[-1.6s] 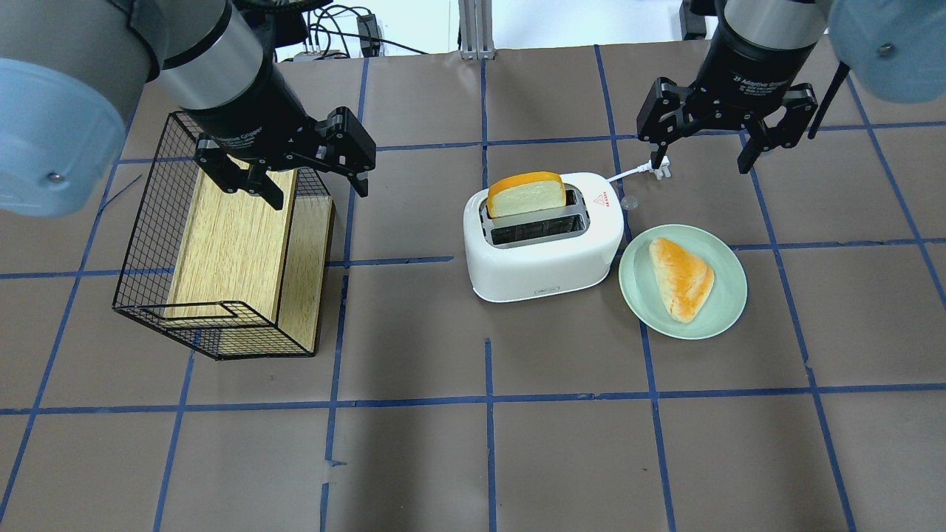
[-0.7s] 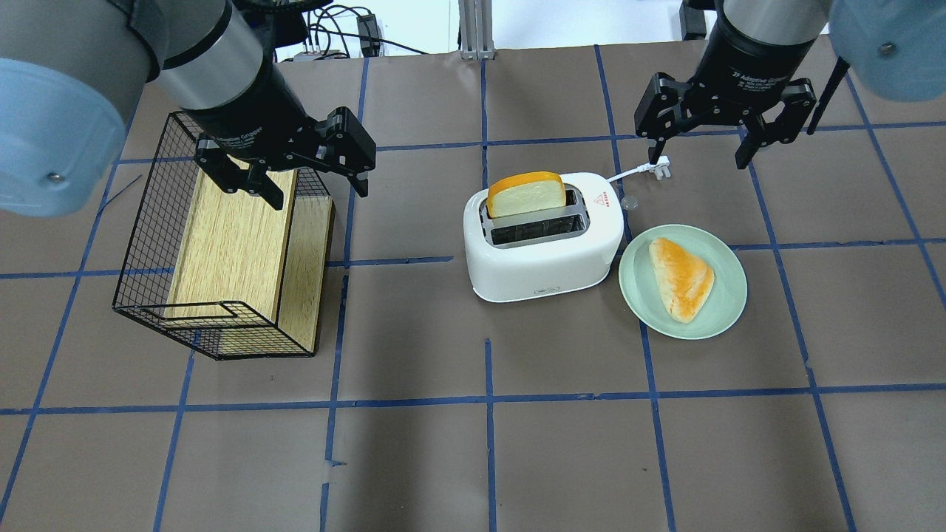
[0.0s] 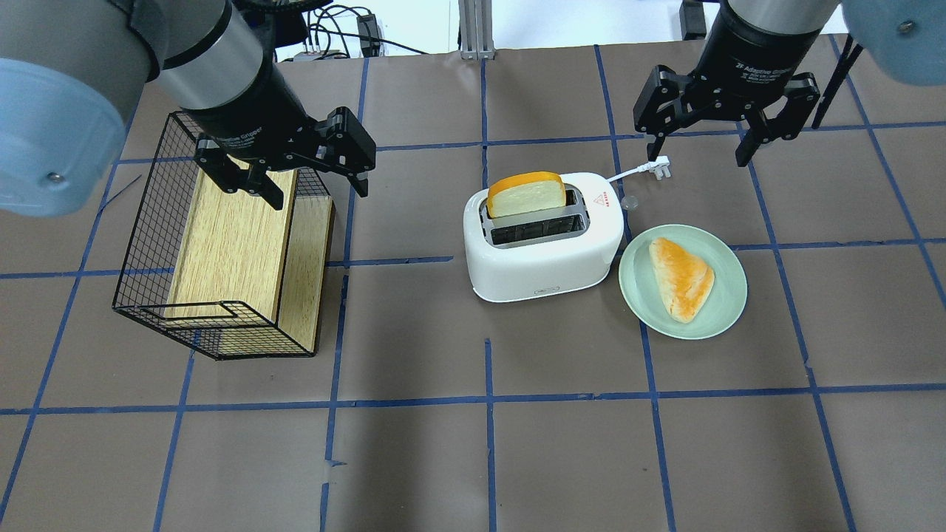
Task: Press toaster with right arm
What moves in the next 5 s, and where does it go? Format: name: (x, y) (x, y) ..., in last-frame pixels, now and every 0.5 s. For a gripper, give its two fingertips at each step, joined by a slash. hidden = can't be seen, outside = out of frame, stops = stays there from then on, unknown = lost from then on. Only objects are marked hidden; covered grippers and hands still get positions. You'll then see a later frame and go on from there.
right gripper: (652, 160)/(741, 164) (651, 157)/(739, 160) (650, 154)/(738, 156) (648, 147)/(733, 145) (647, 143)/(729, 140) (645, 145)/(725, 139) (644, 149)/(719, 131) (652, 158)/(691, 140) (658, 166)/(668, 157) (657, 174)/(664, 167) (654, 181)/(660, 177)

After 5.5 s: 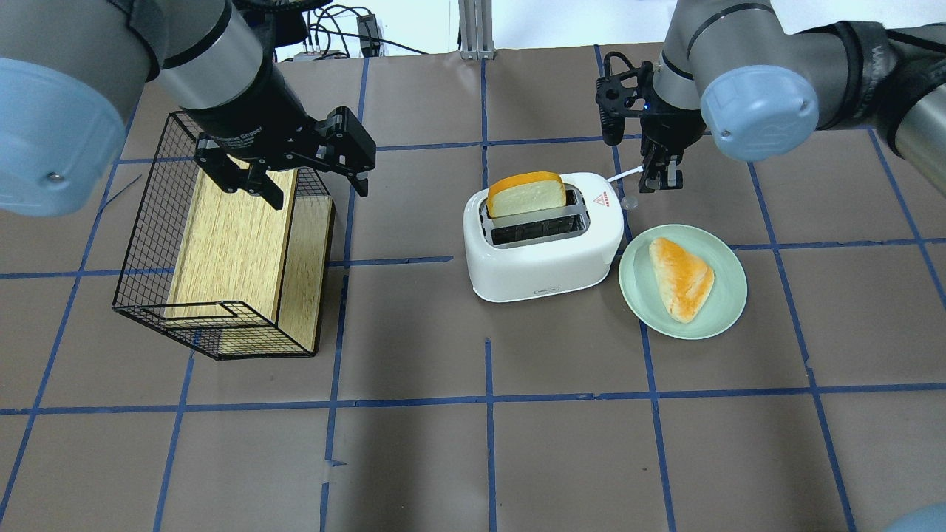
right gripper: (646, 191)/(652, 186) (633, 196)/(639, 193) (629, 211)/(635, 208) (628, 220)/(634, 217) (630, 232)/(636, 229) (630, 237)/(636, 234) (630, 225)/(636, 222) (635, 189)/(641, 185) (647, 154)/(656, 146) (639, 130)/(679, 116) (627, 122)/(707, 113)

